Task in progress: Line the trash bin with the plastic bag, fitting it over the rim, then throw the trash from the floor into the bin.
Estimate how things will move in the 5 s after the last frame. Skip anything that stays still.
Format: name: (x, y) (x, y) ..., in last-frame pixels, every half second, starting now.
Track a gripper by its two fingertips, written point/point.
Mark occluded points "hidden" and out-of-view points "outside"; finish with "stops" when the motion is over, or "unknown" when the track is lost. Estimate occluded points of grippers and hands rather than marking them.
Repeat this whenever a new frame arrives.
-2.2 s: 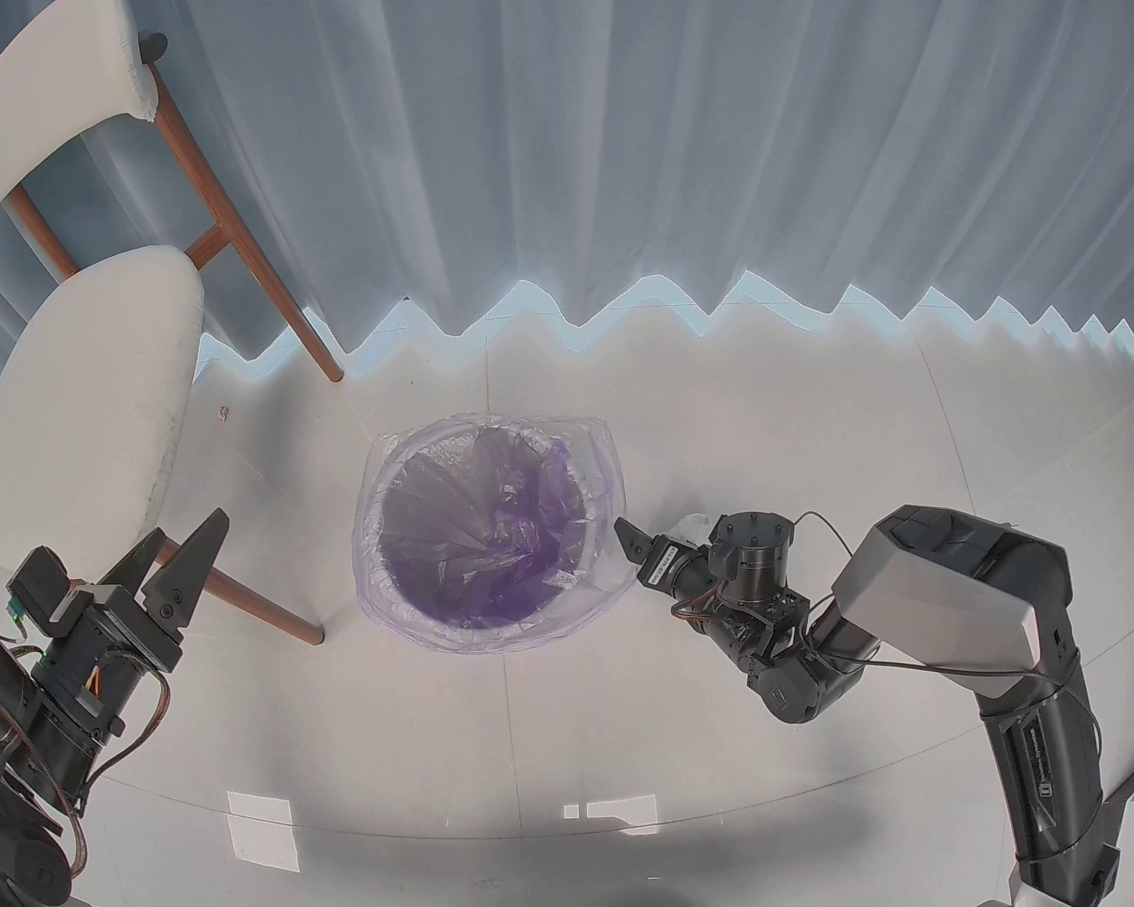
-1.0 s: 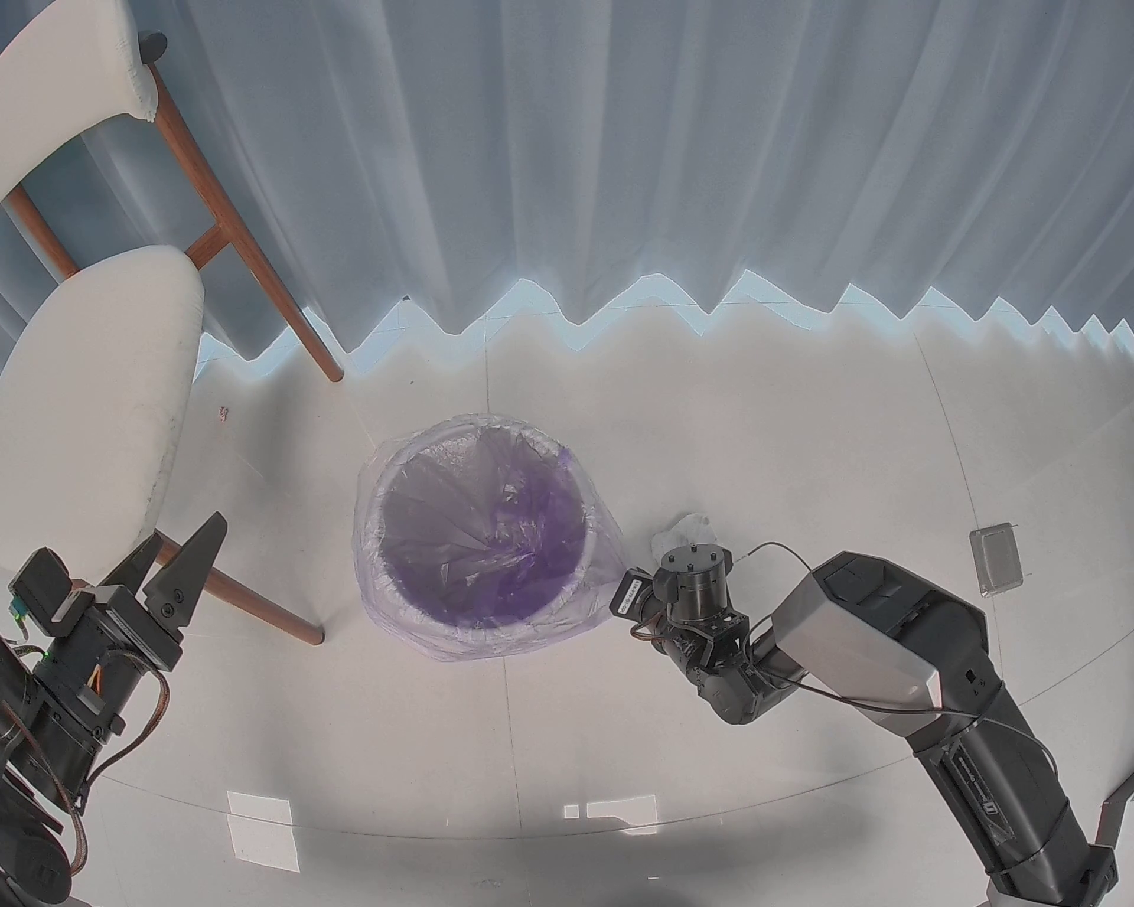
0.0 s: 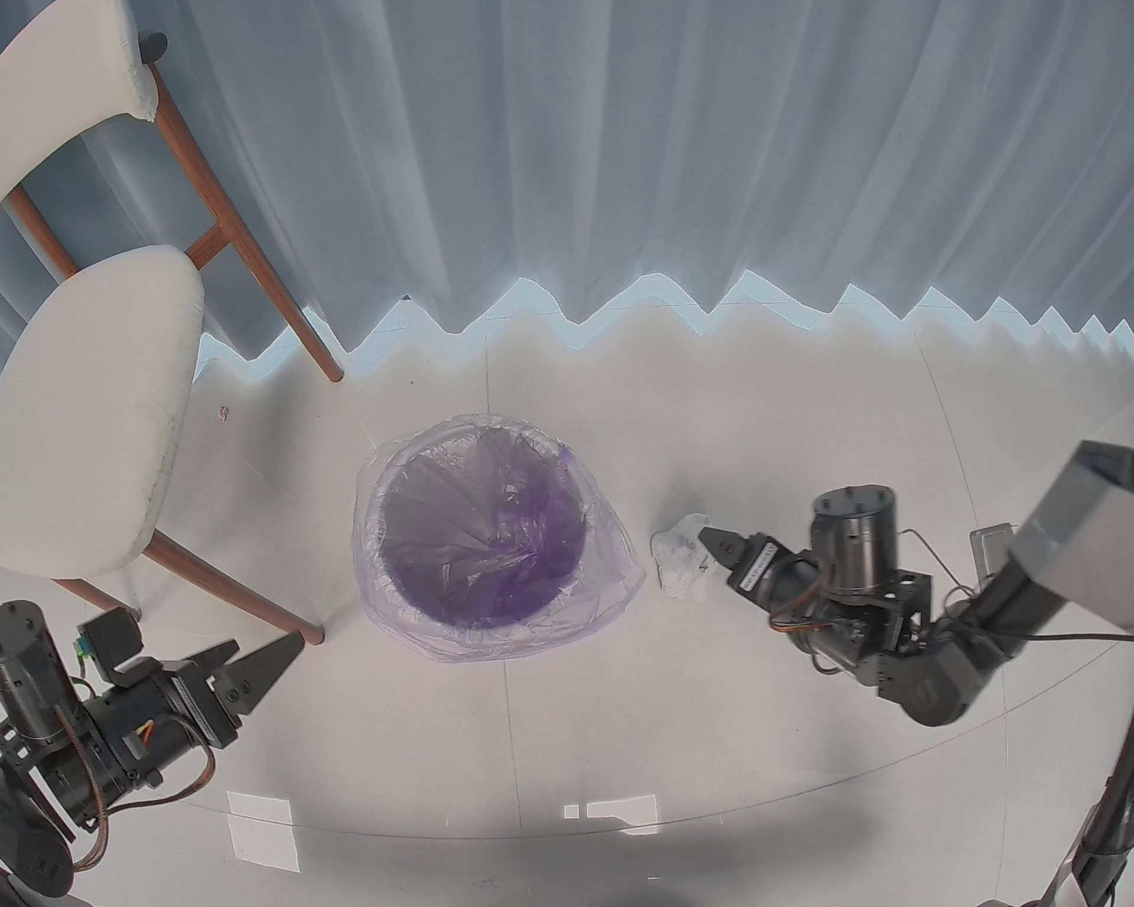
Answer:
purple plastic bag: (491, 537) (491, 537) (491, 537) (491, 537) (491, 538) (492, 538) (494, 537) (492, 535) (483, 545) (474, 562) (479, 565)
robot's left gripper: (235, 641)/(296, 636) (319, 712)/(378, 678) (365, 701)/(418, 664) (368, 673)/(419, 634) (390, 645)/(394, 642) (392, 647)/(394, 645) (397, 653)/(400, 651) (402, 634)/(405, 633) (406, 639)/(409, 638) (373, 694)/(376, 692) (397, 728)/(400, 727)
robot's right gripper: (706, 541)/(772, 585) (825, 535)/(876, 592) (856, 543)/(900, 602) (856, 545)/(900, 604) (857, 544)/(900, 603) (856, 545)/(900, 604) (858, 552)/(901, 610) (857, 574)/(902, 628) (853, 597)/(901, 646) (750, 602)/(813, 641) (727, 614)/(792, 649)

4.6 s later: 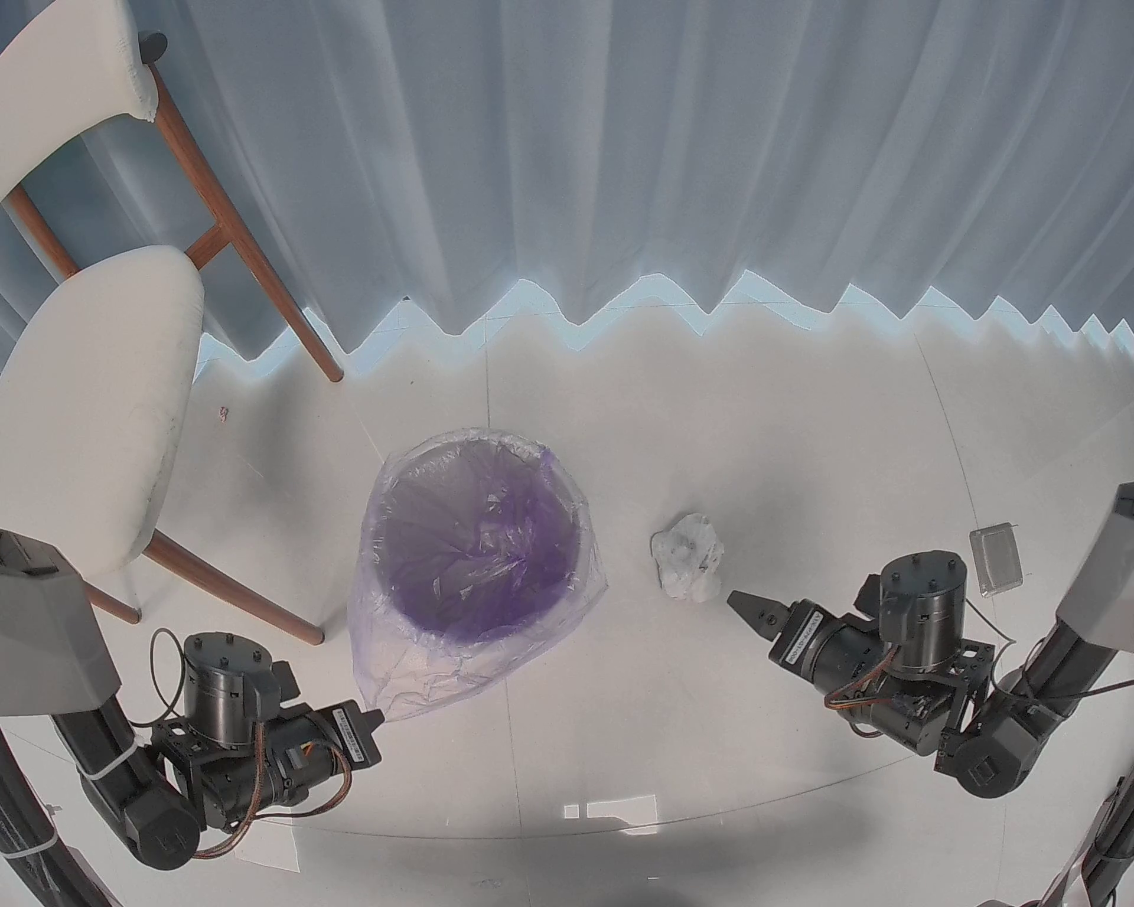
robot's left gripper: (375, 715)/(379, 713) (399, 718)/(403, 717) (411, 681)/(414, 681) (385, 670)/(445, 659) (348, 678)/(424, 666) (293, 612)/(369, 597) (211, 568)/(271, 545) (190, 558)/(247, 532) stops
robot's right gripper: (732, 604)/(796, 641) (735, 608)/(799, 644) (768, 616)/(830, 651) (754, 618)/(818, 650) (706, 633)/(776, 657) (635, 622)/(709, 639) (594, 627)/(666, 635) (576, 614)/(646, 623) (571, 618)/(641, 627) (591, 641)/(659, 649) (610, 562)/(680, 581)

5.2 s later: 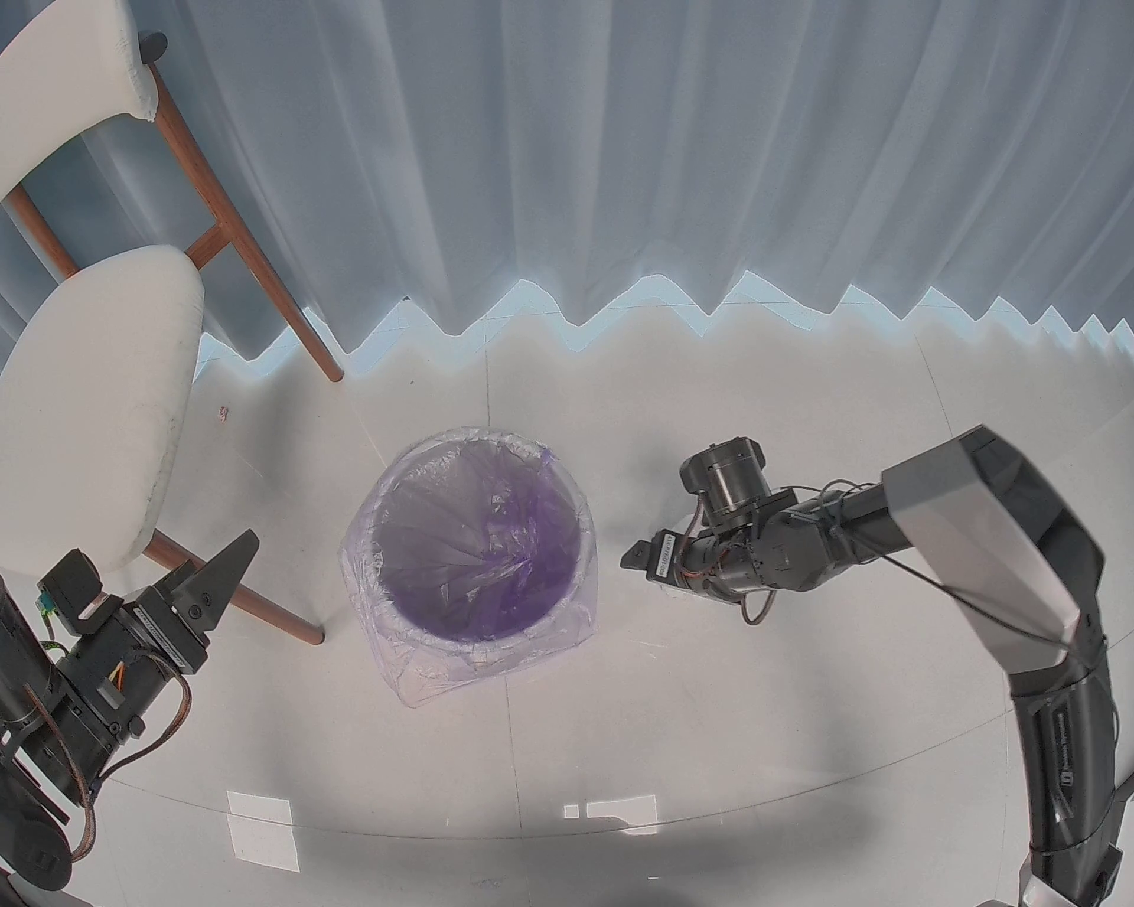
round trash bin: (480, 539) (480, 539) (480, 539) (480, 539) (480, 539) (480, 541) (484, 558) (534, 541) (584, 527) (591, 556) (598, 586)
purple plastic bag: (470, 560) (470, 560) (470, 560) (470, 560) (470, 560) (471, 563) (483, 585) (534, 570) (584, 556) (590, 584) (596, 611)
robot's left gripper: (190, 562)/(248, 537) (201, 570)/(261, 546) (210, 581)/(271, 560) (211, 588)/(272, 568) (210, 588)/(271, 568) (210, 588)/(271, 568) (207, 588)/(269, 567) (227, 597)/(277, 569) (315, 629)/(353, 624) (391, 648)/(444, 636) (431, 650)/(469, 642)
robot's right gripper: (627, 567)/(700, 588) (711, 616)/(791, 640) (683, 620)/(764, 654) (559, 574)/(654, 598) (534, 578)/(626, 598) (525, 606)/(602, 622) (572, 577)/(583, 580) (656, 501)/(667, 506) (690, 525)/(702, 527) (699, 556)/(710, 555) (707, 562)/(719, 560)

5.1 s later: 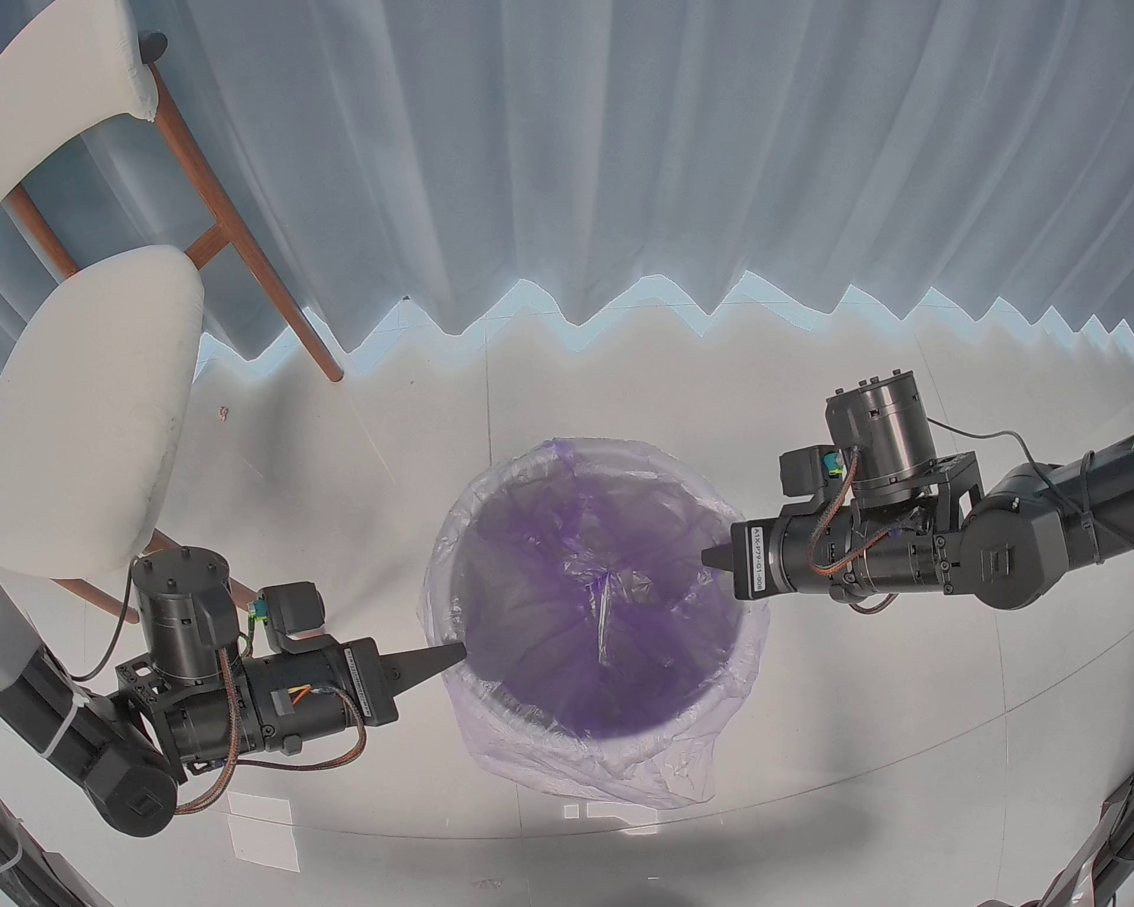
round trash bin: (599, 592) (590, 585) (599, 579) (597, 570) (590, 567) (587, 562) (587, 558) (583, 556) (581, 550) (571, 536) (569, 536)
purple plastic bag: (597, 616) (588, 611) (592, 604) (590, 595) (585, 592) (584, 587) (584, 583) (580, 582) (581, 575) (571, 564) (567, 561)
robot's left gripper: (444, 650)/(459, 647) (427, 635)/(435, 633) (391, 641)/(393, 640) (384, 637)/(387, 636) (407, 658)/(435, 652) (384, 650)/(445, 629) (368, 658)/(428, 634) (384, 633)/(444, 606) (391, 648)/(451, 623) (411, 627)/(414, 625) (385, 618)/(388, 617)
robot's right gripper: (706, 562)/(717, 561) (708, 561)/(719, 560) (707, 555)/(719, 555) (706, 549)/(718, 550) (702, 548)/(714, 549) (701, 541)/(713, 542) (702, 540)/(714, 541) (701, 536)/(713, 537) (702, 534)/(714, 534) (703, 531)/(715, 533) (696, 537)/(706, 541)

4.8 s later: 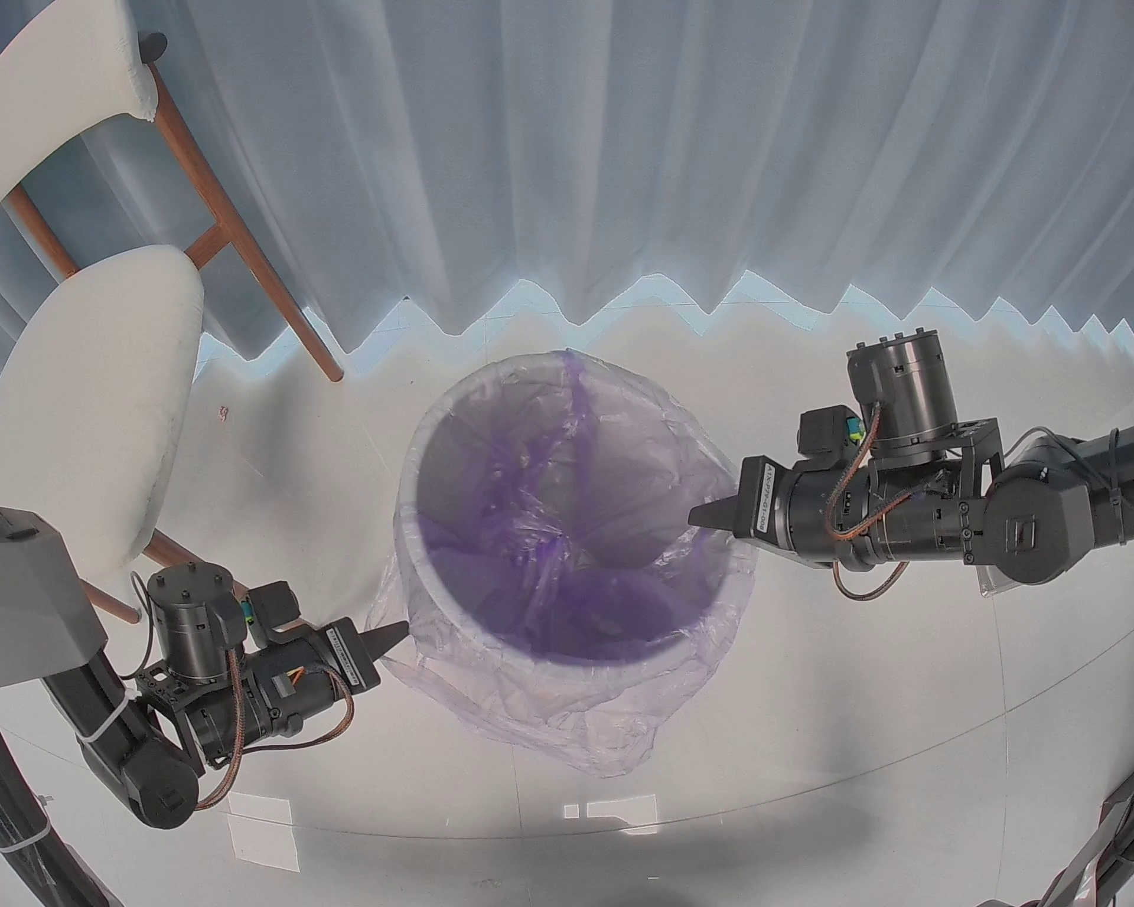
round trash bin: (565, 528) (576, 547) (574, 540) (571, 514) (503, 491) (489, 491) (480, 497) stops
purple plastic bag: (565, 558) (571, 565) (571, 558) (567, 533) (503, 512) (489, 509) (480, 513) stops
robot's left gripper: (403, 626)/(405, 624) (368, 600)/(370, 599) (340, 609)/(381, 584) (291, 596)/(329, 554) (239, 563)/(284, 531) (208, 548)/(252, 525) (201, 543)/(244, 522) (202, 544)/(246, 524) (249, 591)/(312, 582) (338, 617)/(401, 570) (384, 603)/(439, 550)
robot's right gripper: (692, 525)/(703, 529) (706, 545)/(716, 550) (710, 536)/(720, 542) (704, 527)/(714, 534) (619, 523)/(630, 530) (585, 522)/(595, 528) (574, 526)/(584, 531) (545, 522)/(609, 554) (562, 480)/(640, 523) (673, 467)/(752, 522) (748, 467)/(822, 529)

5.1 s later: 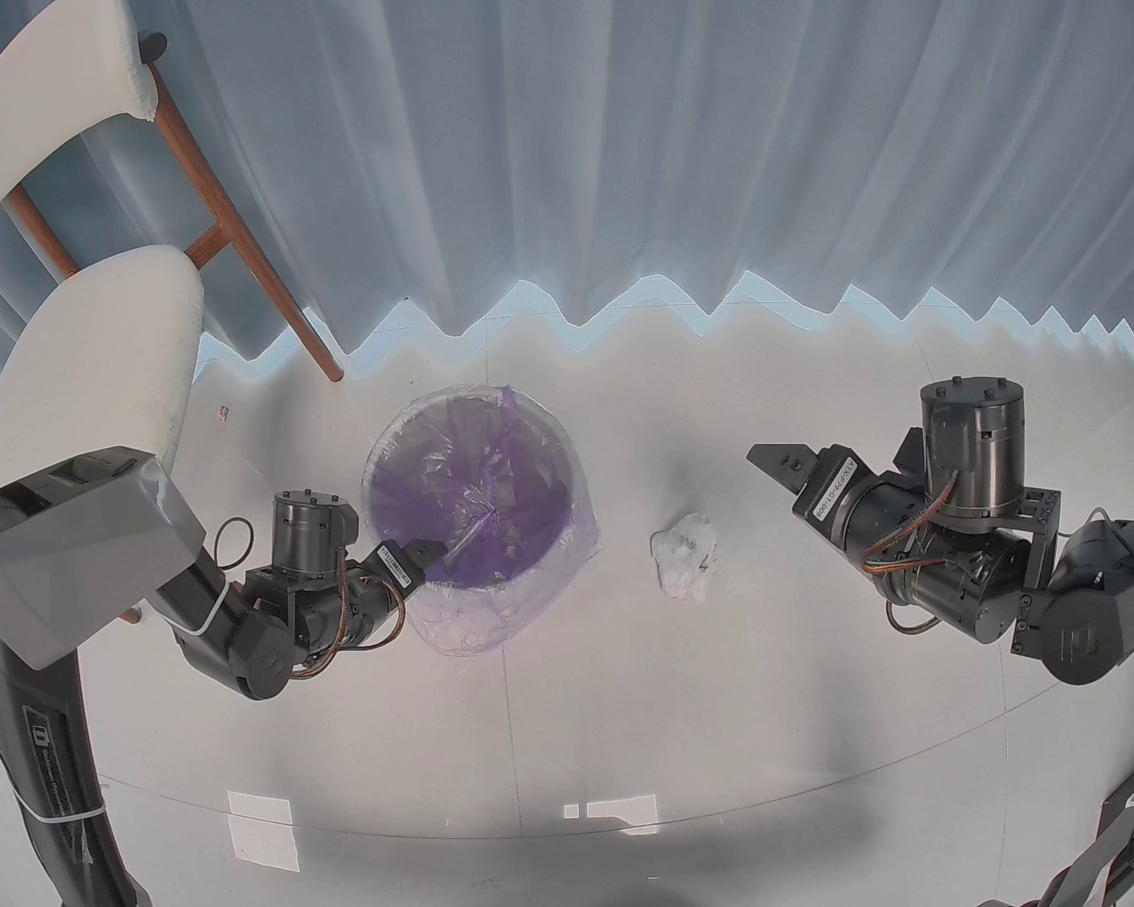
round trash bin: (473, 494) (505, 496) (551, 473) (514, 579) (508, 599) (508, 597) (508, 599) (508, 597) (513, 595) (518, 592) (521, 590)
purple plastic bag: (478, 514) (507, 508) (551, 475) (513, 581) (506, 600) (507, 597) (507, 600) (508, 599) (512, 596) stops
robot's left gripper: (388, 599)/(442, 546) (414, 551)/(421, 544) (412, 486)/(420, 483) (393, 496)/(401, 498) (396, 493)/(404, 495) (394, 490)/(402, 492) (395, 490)/(403, 493) (395, 490)/(403, 492) (399, 487)/(407, 490) (397, 481)/(405, 483) (396, 474)/(405, 477)
robot's right gripper: (752, 462)/(826, 525) (763, 476)/(836, 538) (820, 550)/(881, 596) (840, 580)/(882, 600) (774, 662)/(815, 681) (703, 643)/(758, 659) (681, 648)/(739, 661) (670, 682)/(729, 685) (685, 659)/(702, 662) (713, 668)/(716, 669) (691, 686)/(693, 688)

